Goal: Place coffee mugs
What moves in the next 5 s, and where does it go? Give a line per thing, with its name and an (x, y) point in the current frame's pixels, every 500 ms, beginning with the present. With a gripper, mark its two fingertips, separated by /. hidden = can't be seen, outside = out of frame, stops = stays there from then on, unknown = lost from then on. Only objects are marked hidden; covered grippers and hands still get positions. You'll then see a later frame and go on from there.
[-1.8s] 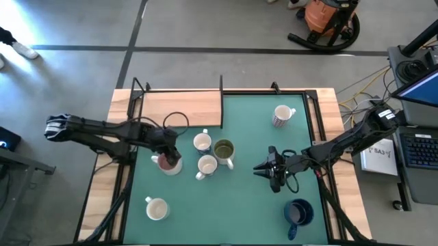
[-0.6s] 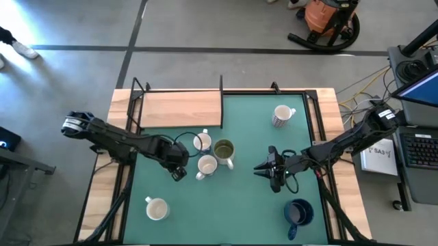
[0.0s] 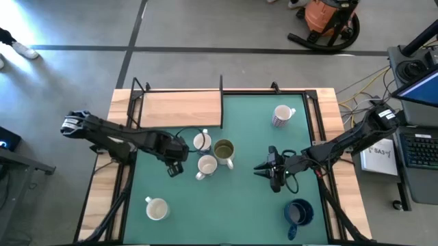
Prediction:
white mug with pink interior: hidden hidden (157, 112) (153, 104) (150, 99) (149, 97) (149, 96) hidden (149, 96) stops
robot's left gripper: (176, 157)/(176, 157) (172, 135)/(173, 135) (164, 114)/(165, 114) (161, 105)/(162, 105) (159, 97)/(161, 98) (157, 95)/(158, 96) (156, 93)/(157, 94) (170, 107)/(172, 109) (173, 147)/(175, 149) (168, 183)/(169, 185) (165, 203)/(166, 205)

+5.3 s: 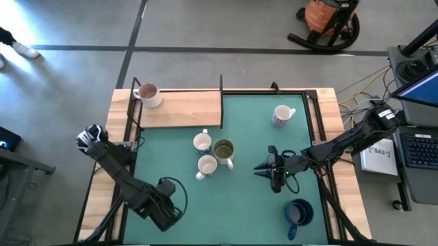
pale mint mug: hidden (157, 208) (160, 197) (169, 174) hidden hidden hidden hidden hidden (164, 133) hidden
robot's left gripper: (163, 204)/(168, 208) (164, 208)/(170, 214) (168, 204)/(169, 205) (176, 176)/(176, 176) (177, 153)/(178, 153) (180, 147)/(181, 147) (178, 144)/(180, 149) (171, 146)/(170, 153) (171, 151)/(171, 151) (171, 141)/(172, 142) (164, 126)/(164, 127)

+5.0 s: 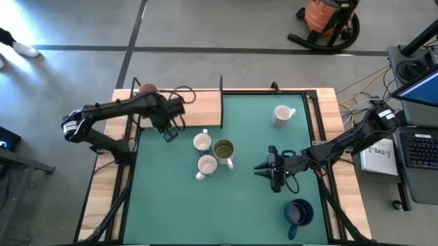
robot's left gripper: (164, 126)/(164, 127) (153, 118)/(154, 118) (150, 116)/(151, 116) (149, 116)/(150, 117) (147, 116)/(148, 118) (146, 114)/(147, 116) (163, 117)/(164, 119) (187, 142)/(187, 144) (197, 147)/(197, 151) (198, 148)/(198, 149) (191, 142)/(191, 142)

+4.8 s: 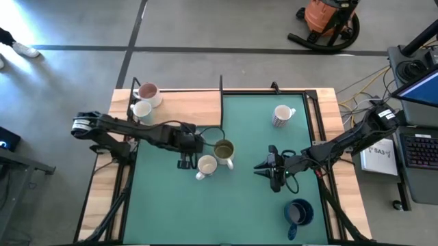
white mug with dark print: hidden hidden hidden hidden (172, 112) (173, 111) (172, 108) (172, 100) (170, 97) (169, 95) (168, 93)
robot's left gripper: (196, 147)/(196, 147) (185, 132)/(185, 132) (175, 119)/(175, 119) (169, 117)/(169, 117) (170, 116)/(170, 120) (172, 117)/(173, 120) (174, 116)/(174, 117) (169, 104)/(169, 104) (171, 100)/(171, 101) (169, 99)/(169, 99) (168, 98)/(168, 100)

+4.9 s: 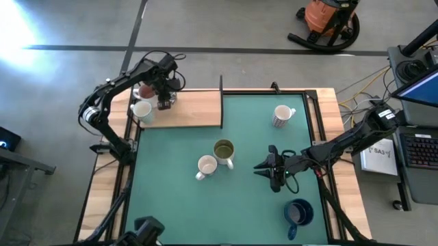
patterned mug with round handle: (207, 166) (207, 166) (207, 166) (207, 166) (207, 166) (204, 166) (198, 161) (183, 137) (173, 118) (168, 115) (167, 114)
robot's left gripper: (168, 98)/(169, 100) (168, 95)/(168, 99) (180, 108)/(180, 112) (193, 144)/(194, 148) (202, 157)/(204, 161) (206, 160)/(206, 160) (196, 153)/(196, 153) (181, 127)/(181, 128) (167, 110)/(168, 110) (164, 107)/(164, 108) (161, 106)/(162, 107)

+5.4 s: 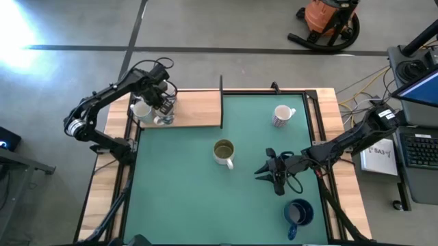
cream mug with olive interior: (224, 152) (224, 152) (224, 152) (224, 152) (224, 152) (224, 152) (222, 151) (214, 145) (201, 140) (198, 138) hidden
robot's left gripper: (158, 106)/(159, 107) (157, 106)/(159, 107) (159, 103)/(161, 104) (184, 121)/(185, 123) (207, 152)/(207, 155) (218, 153)/(216, 159) (219, 155)/(218, 157) (214, 153)/(214, 153) (203, 142)/(204, 144) (202, 142)/(203, 146) (197, 139)/(196, 143)

